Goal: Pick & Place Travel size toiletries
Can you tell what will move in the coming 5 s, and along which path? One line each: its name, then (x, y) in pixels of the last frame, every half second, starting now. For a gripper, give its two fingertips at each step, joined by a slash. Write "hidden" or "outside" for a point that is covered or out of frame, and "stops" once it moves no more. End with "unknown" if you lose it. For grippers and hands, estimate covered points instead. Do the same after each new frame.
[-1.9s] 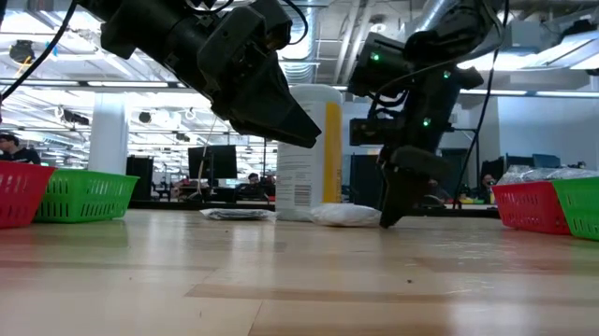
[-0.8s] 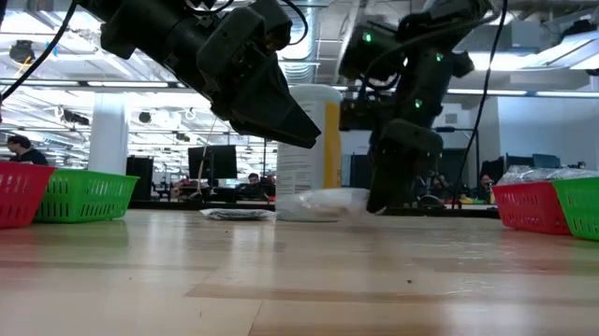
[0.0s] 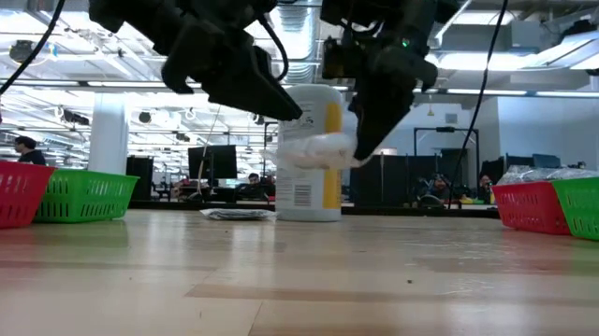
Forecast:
white vanity pack in clear wrapper: (316, 152) (304, 130) (301, 121) (296, 109) (291, 103) (285, 102) (261, 91) (197, 91) (118, 101) (42, 110) (24, 113)
robot's left gripper: (300, 116)/(297, 119) (291, 120)/(285, 129) (285, 116)/(278, 133) (275, 105)/(270, 126) (271, 105)/(271, 113) (269, 106)/(269, 108) (255, 99)/(255, 100) (184, 85)/(183, 85) (110, 91)/(109, 91) (28, 100)/(26, 99) outside
robot's right gripper: (358, 164)/(358, 164) (345, 139)/(345, 139) (334, 128)/(334, 128) (330, 114)/(330, 114) (330, 112)/(330, 112) (329, 114)/(328, 118) (344, 117)/(342, 125) (349, 108)/(346, 117) (350, 104)/(346, 113) (347, 100)/(342, 110) (345, 100)/(341, 110)

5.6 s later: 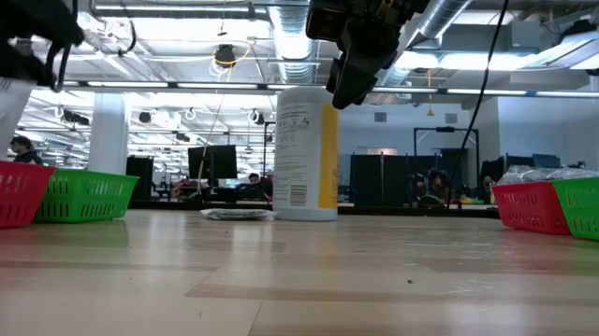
white vanity pack in clear wrapper: (2, 117) (2, 125) (4, 136) (7, 140) stops
robot's left gripper: outside outside outside outside (54, 120)/(38, 107) (133, 142)/(128, 141) (184, 156)/(182, 159) (196, 186)/(192, 193) (205, 192)/(201, 201) (208, 198)/(205, 202) (207, 215)/(201, 220)
robot's right gripper: (342, 99)/(338, 108) (340, 98)/(336, 107) (339, 97)/(335, 107) (338, 102)/(333, 111) (335, 102)/(331, 111) (334, 101)/(330, 110) (334, 101)/(330, 110) (334, 100)/(329, 110) stops

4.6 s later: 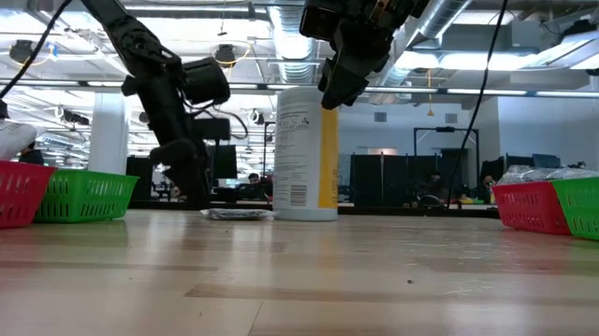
black item in clear wrapper: (238, 214) (238, 214) (238, 206) (238, 199) (236, 175) (237, 149) (250, 111) (262, 90) (272, 80) (279, 87) (287, 93)
robot's left gripper: (207, 203)/(203, 206) (208, 215)/(202, 220) (207, 217)/(203, 219) (205, 213)/(205, 213) (213, 163)/(213, 163) (215, 125)/(215, 125) (219, 105)/(219, 105) (227, 86)/(227, 86) (249, 67)/(249, 67) (251, 70)/(251, 71) (252, 74)/(252, 74)
robot's right gripper: (331, 99)/(326, 109) (330, 98)/(325, 108) (330, 98)/(325, 108) (330, 98)/(325, 108) (324, 95)/(319, 105) (306, 84)/(302, 94) (293, 71)/(288, 86) (286, 59)/(278, 84) (287, 58)/(278, 83) (283, 70)/(282, 74) (289, 78)/(289, 80)

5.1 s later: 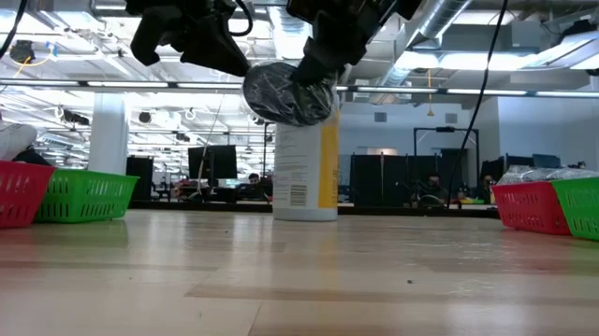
black item in clear wrapper: (288, 94) (343, 115) (407, 124) (456, 128) (502, 141) (548, 154) (555, 167) (553, 170) stops
robot's left gripper: (252, 74)/(252, 75) (252, 75)/(252, 75) (249, 82)/(249, 82) (235, 106)/(235, 106) (240, 101)/(240, 101) (242, 98)/(242, 99) (245, 95)/(245, 95) (246, 93)/(246, 93) (248, 90)/(248, 90) (251, 86)/(251, 86) (273, 28)/(273, 28)
robot's right gripper: (295, 84)/(295, 84) (338, 105)/(338, 105) (404, 117)/(404, 117) (447, 115)/(447, 115) (502, 131)/(502, 131) (540, 141)/(540, 141) (557, 160)/(557, 160) (551, 159)/(550, 164) (554, 155)/(548, 168) (509, 139)/(509, 148) (431, 49)/(427, 68)

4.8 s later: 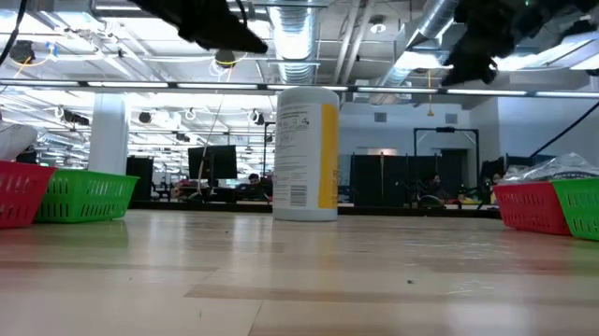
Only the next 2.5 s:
robot's left gripper: (264, 55)/(264, 55) (268, 22)/(268, 22) (200, 36)/(200, 36) (173, 77)/(173, 77) (166, 63)/(166, 63) (162, 62)/(162, 62)
robot's right gripper: (442, 75)/(442, 90) (422, 40)/(418, 57) (449, 35)/(444, 52) (468, 55)/(460, 69) (477, 50)/(463, 64) (475, 66)/(462, 78)

